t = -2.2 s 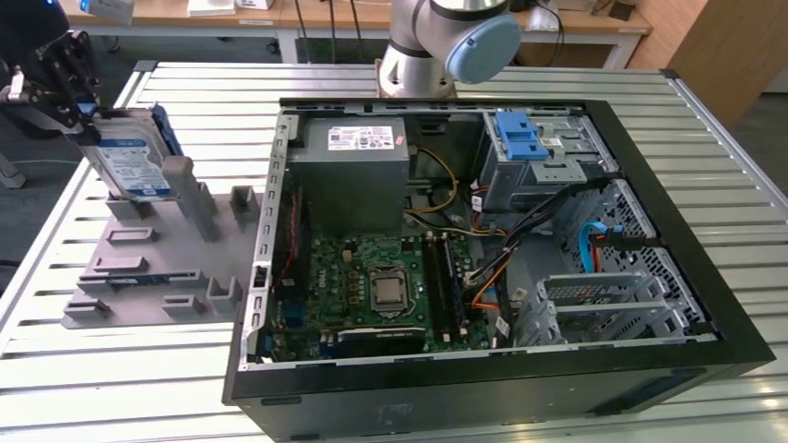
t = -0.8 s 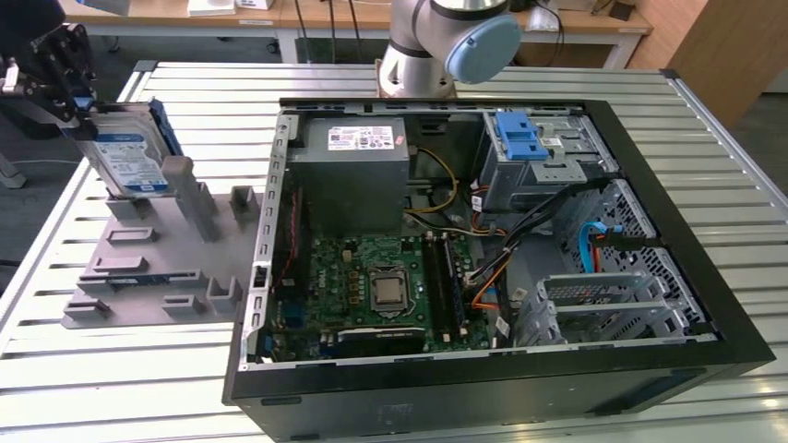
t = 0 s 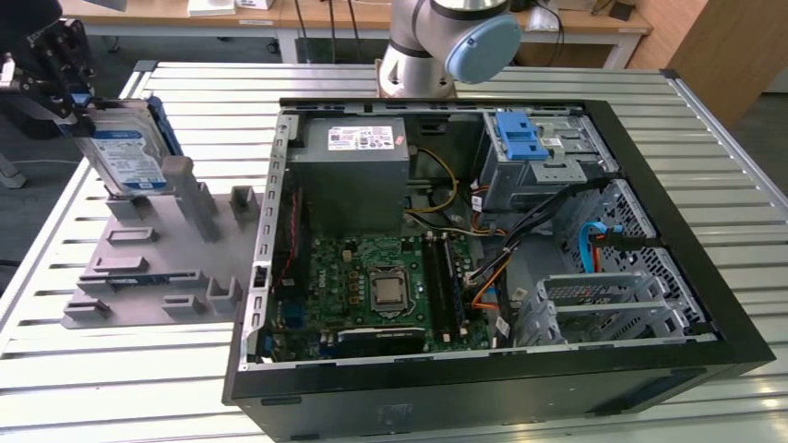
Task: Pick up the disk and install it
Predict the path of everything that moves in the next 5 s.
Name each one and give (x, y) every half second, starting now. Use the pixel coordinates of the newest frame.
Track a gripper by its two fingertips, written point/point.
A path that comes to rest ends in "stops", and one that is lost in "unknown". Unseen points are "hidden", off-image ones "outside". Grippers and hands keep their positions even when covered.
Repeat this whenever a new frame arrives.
hard disk in blue caddy: (128, 146) (127, 145) (125, 142) (124, 139) (123, 137) (121, 135) (119, 132) (118, 129) (117, 127) (115, 123) (113, 119)
gripper: (95, 123)/(86, 138) (94, 121)/(85, 136) (92, 118)/(83, 133) (90, 116)/(81, 130) (89, 113)/(80, 128) (87, 111)/(78, 126) (85, 108)/(76, 123) (83, 105)/(74, 120) (81, 102)/(72, 117) (80, 99)/(70, 114) (77, 95)/(67, 110)

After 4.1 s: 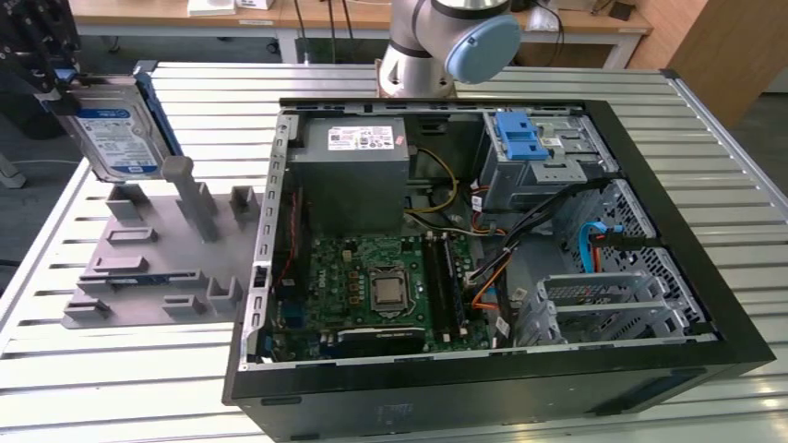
hard disk in blue caddy: (117, 127) (115, 122) (113, 118) (111, 113) (109, 110) stops
gripper: (81, 101)/(71, 116) (79, 99)/(69, 113) (76, 94)/(66, 109) (72, 88)/(62, 103) (68, 81)/(57, 96) stops

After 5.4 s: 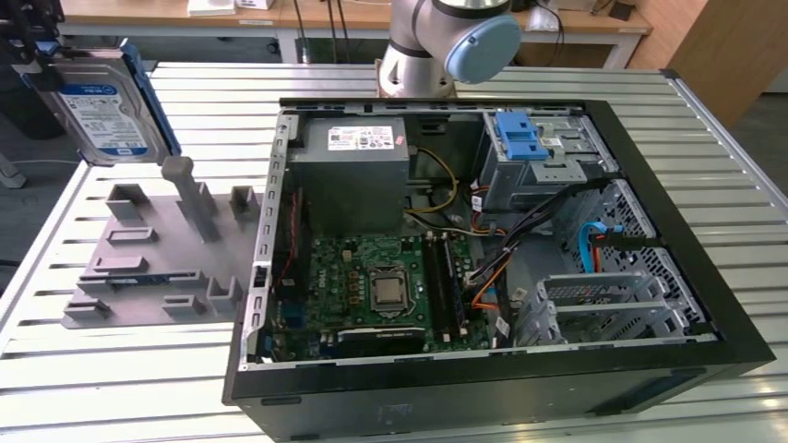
hard disk in blue caddy: (106, 106) (106, 106) (105, 105) (104, 102) (102, 99) (101, 97) (99, 94) (97, 91) (96, 89) stops
gripper: (66, 78)/(55, 93) (66, 78)/(55, 92) (66, 78)/(55, 92) (65, 77)/(54, 92) (62, 72)/(51, 87) (59, 67)/(47, 82) (55, 62)/(44, 76) (53, 58)/(41, 73) stops

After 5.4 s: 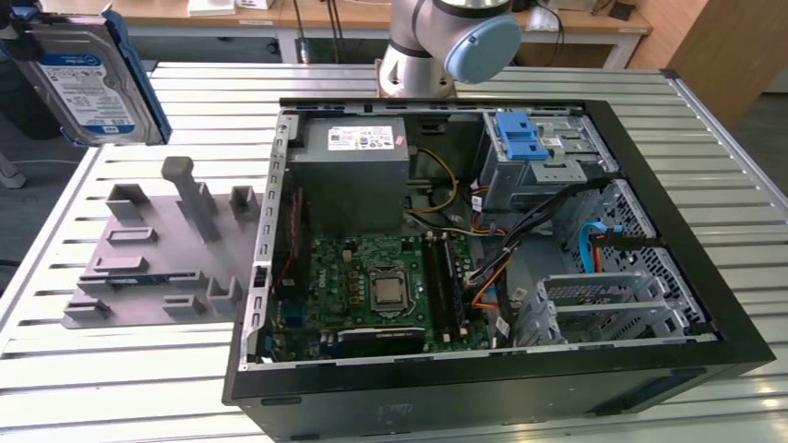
hard disk in blue caddy: (92, 80) (89, 72) (85, 63) (81, 54) (76, 46) (72, 38) (68, 31) stops
gripper: (47, 49)/(35, 63) (42, 40)/(29, 55) (36, 31)/(23, 46) (29, 21)/(15, 35) (20, 8)/(6, 21) outside outside outside outside outside outside

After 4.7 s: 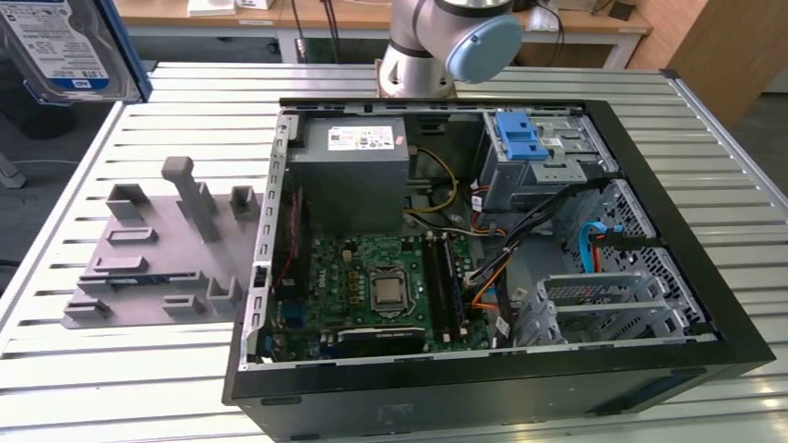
hard disk in blue caddy: (67, 27) (70, 27) (73, 27) (78, 27) (82, 27) (85, 27) (89, 27) (94, 27) (98, 27) (102, 27) (107, 27)

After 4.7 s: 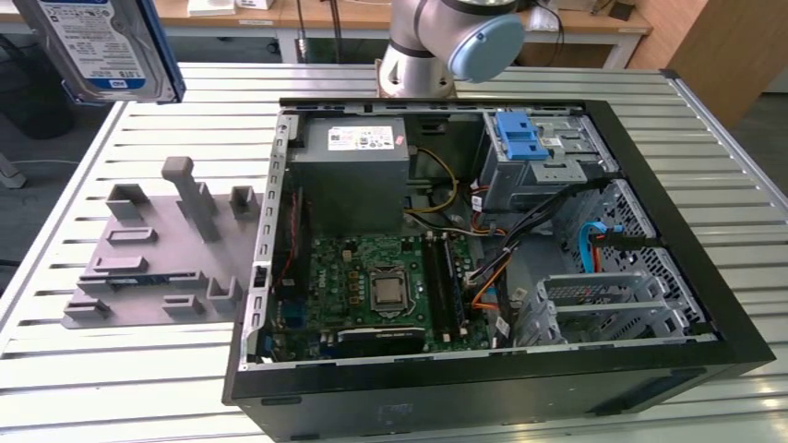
hard disk in blue caddy: (103, 27) (110, 27) (117, 27) (123, 27) (129, 27) (130, 23) (128, 17) (127, 17) (126, 23) (136, 25) (153, 26)

